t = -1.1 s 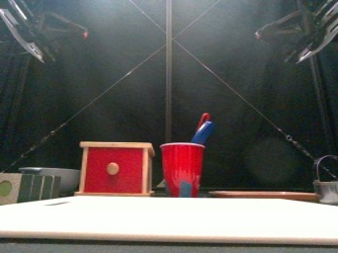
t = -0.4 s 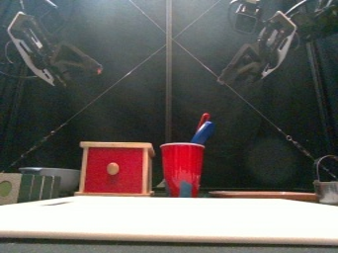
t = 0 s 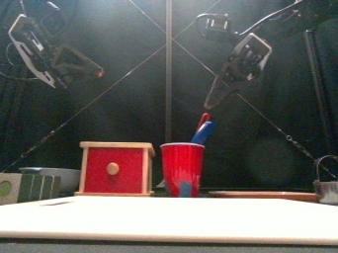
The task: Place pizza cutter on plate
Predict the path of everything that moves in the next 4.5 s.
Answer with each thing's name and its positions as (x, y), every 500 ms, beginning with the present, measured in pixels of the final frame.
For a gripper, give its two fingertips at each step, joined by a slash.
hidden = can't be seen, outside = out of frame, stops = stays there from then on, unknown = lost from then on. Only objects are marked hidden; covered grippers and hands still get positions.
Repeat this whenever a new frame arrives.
blue and red pizza cutter: (190, 158) (190, 158) (190, 158) (190, 144) (191, 130) (191, 116) (214, 107) (239, 130) (251, 163) (260, 185)
red plastic utensil: (190, 154) (190, 154) (187, 154) (182, 155) (176, 156) (170, 157) stops
left gripper: (103, 71)/(100, 76) (100, 77)/(97, 82) (98, 80)/(95, 85) (97, 81)/(95, 86) stops
right gripper: (206, 106)/(209, 108) (206, 123)/(199, 121) (204, 133)/(196, 129) (205, 119)/(199, 114) (207, 105)/(201, 100) (208, 91)/(204, 86) (238, 85)/(235, 81) (261, 109)/(259, 105) (268, 133)/(264, 129) (270, 137)/(265, 131)

